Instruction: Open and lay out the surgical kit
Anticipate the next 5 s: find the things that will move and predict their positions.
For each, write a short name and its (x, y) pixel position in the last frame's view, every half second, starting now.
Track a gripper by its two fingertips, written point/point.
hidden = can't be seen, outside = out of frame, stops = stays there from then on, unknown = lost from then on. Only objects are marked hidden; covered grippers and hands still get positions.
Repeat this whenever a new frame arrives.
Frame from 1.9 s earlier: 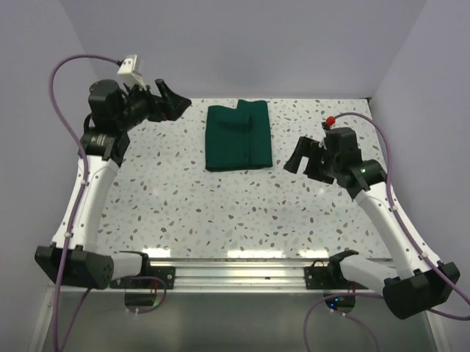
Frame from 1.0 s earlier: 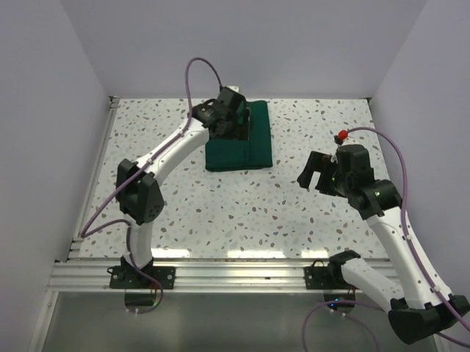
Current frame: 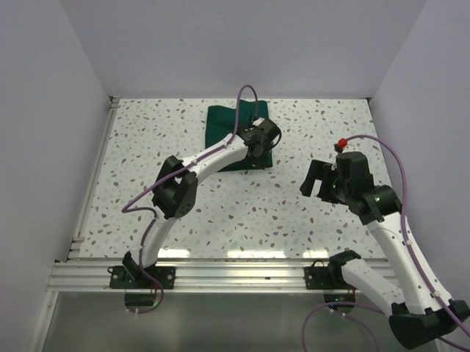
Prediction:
green surgical wrap cloth: (238, 137) (238, 137) (238, 137) (238, 137) (238, 137) (225, 136) (214, 138) stops
robot's left gripper: (232, 156)/(255, 163) (227, 155)/(249, 161) (225, 152)/(247, 159) (225, 153)/(240, 157) (237, 156)/(237, 156) (192, 136)/(192, 136) (143, 161)/(164, 151) (163, 161)/(186, 155) (161, 173)/(184, 166) (162, 180)/(186, 174) (161, 179)/(185, 173)
robot's right gripper: (301, 188)/(327, 193) (302, 191)/(328, 196) (301, 191)/(326, 197) (300, 192)/(326, 197) (301, 192)/(326, 197) (298, 194)/(323, 199) (293, 184)/(318, 189) (227, 135)/(250, 135) (219, 159)/(240, 155) (228, 164)/(231, 163) (243, 155)/(243, 155)

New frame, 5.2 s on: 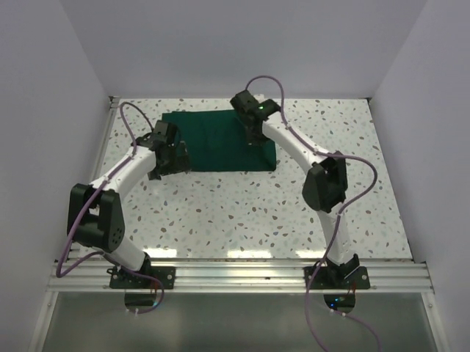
green surgical wrap cloth: (217, 141) (236, 143) (239, 143) (239, 143) (239, 143) (239, 143) (239, 143) (239, 142) (240, 143) (241, 143) (239, 147)
robot's left gripper: (162, 177)/(186, 171) (169, 173)/(193, 167) (175, 168)/(200, 163) (170, 181)/(195, 177) (172, 185)/(196, 182) (172, 184)/(197, 183) (172, 185)/(197, 183) (173, 183)/(197, 182) (174, 182)/(199, 181) (173, 178)/(198, 176) (172, 140)/(199, 137)
robot's right gripper: (261, 143)/(261, 143) (302, 170)/(325, 170) (298, 129)/(322, 134) (305, 125)/(326, 132) (301, 127)/(317, 134) (304, 128)/(319, 135) (311, 128)/(318, 131) (312, 126)/(312, 126) (316, 123)/(316, 123) (316, 121)/(316, 121) (268, 150)/(268, 150)

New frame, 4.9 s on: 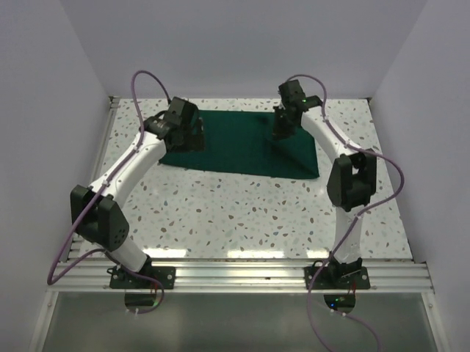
green surgical wrap cloth: (239, 143) (239, 165) (238, 181) stops
robot's left gripper: (172, 150)/(198, 148) (176, 139)/(202, 135) (175, 148)/(201, 144) (186, 130)/(211, 127) (208, 129)/(228, 129) (216, 142)/(233, 143) (221, 145)/(226, 145) (222, 145)/(224, 145) (223, 135)/(225, 135) (224, 133)/(225, 134) (217, 139)/(227, 140)
robot's right gripper: (275, 138)/(275, 138) (316, 199)/(318, 200) (307, 204)/(335, 209) (286, 165)/(313, 167) (287, 163)/(314, 166) (290, 169)/(317, 171) (290, 172)/(317, 173) (291, 173)/(318, 173) stops

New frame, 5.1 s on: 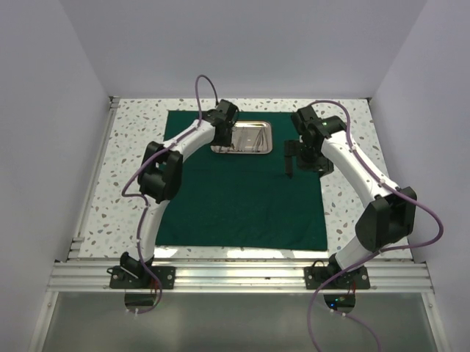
slim ring-handled steel forceps: (222, 139) (222, 139) (222, 137) (212, 139) (190, 172) (181, 201) stops
robot's left gripper: (216, 144)/(225, 144) (220, 146)/(223, 146) (221, 144)/(221, 144) (221, 117)/(221, 117) (185, 186)/(185, 186) (180, 209)/(186, 208) (190, 144)/(214, 142) (222, 133)/(239, 134) (224, 137)/(237, 138) (227, 138)/(229, 138) (227, 137)/(228, 137)
robot's right gripper: (292, 177)/(318, 176) (292, 177)/(319, 176) (293, 177)/(320, 176) (292, 177)/(319, 176) (283, 173)/(309, 174) (280, 175)/(305, 176) (284, 177)/(310, 177) (297, 177)/(325, 177) (303, 182)/(332, 182) stops

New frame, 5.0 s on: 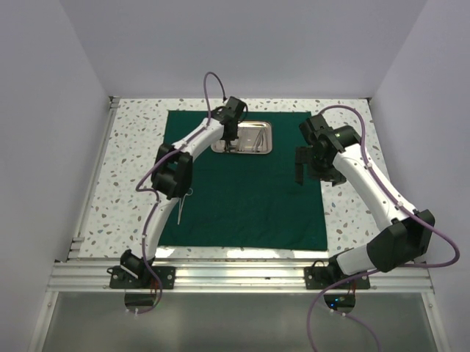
steel surgical scissors: (228, 136) (223, 132) (213, 139) (189, 191) (187, 198) stops
steel surgical scissors: (224, 134) (224, 134) (224, 134) (224, 134) (224, 134) (224, 134) (224, 134) (224, 134) (224, 134) (221, 135) (205, 156)
robot's left gripper: (227, 137)/(229, 137) (222, 129)/(224, 129) (209, 143)/(211, 143) (187, 195)/(189, 195) (177, 181)/(203, 181) (212, 120)/(233, 123) (214, 142)/(227, 144) (220, 144)/(226, 145) (223, 145)/(223, 145) (226, 131)/(226, 131) (202, 160)/(202, 160)
robot's right gripper: (303, 183)/(331, 185) (301, 184)/(329, 185) (298, 183)/(326, 183) (288, 182)/(314, 182) (289, 183)/(316, 183) (296, 184)/(324, 184) (300, 184)/(328, 184) (299, 183)/(327, 183) (300, 183)/(328, 183) (300, 183)/(328, 183) (295, 178)/(323, 178)

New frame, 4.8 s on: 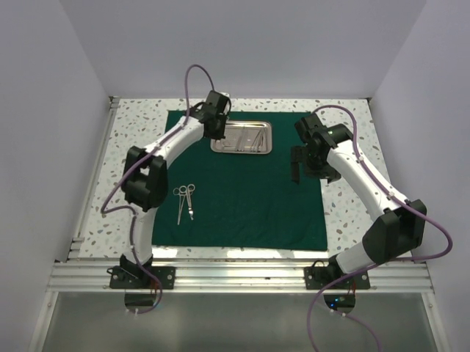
steel surgical scissors: (217, 133) (192, 182) (183, 201) stops
robot's left gripper: (218, 136)/(218, 136) (190, 195)/(190, 195) (175, 201)/(200, 200) (202, 148)/(225, 150) (223, 139)/(242, 143) (230, 143)/(237, 144) (232, 145)/(237, 146) (234, 148)/(238, 149) (237, 146)/(237, 146) (236, 146)/(236, 146) (227, 141)/(227, 141)
robot's right gripper: (299, 182)/(327, 182) (284, 167)/(311, 167) (263, 130)/(288, 132) (259, 140)/(282, 143) (283, 163)/(309, 165) (287, 167)/(314, 169) (287, 167)/(314, 167) (288, 171)/(315, 170) stops

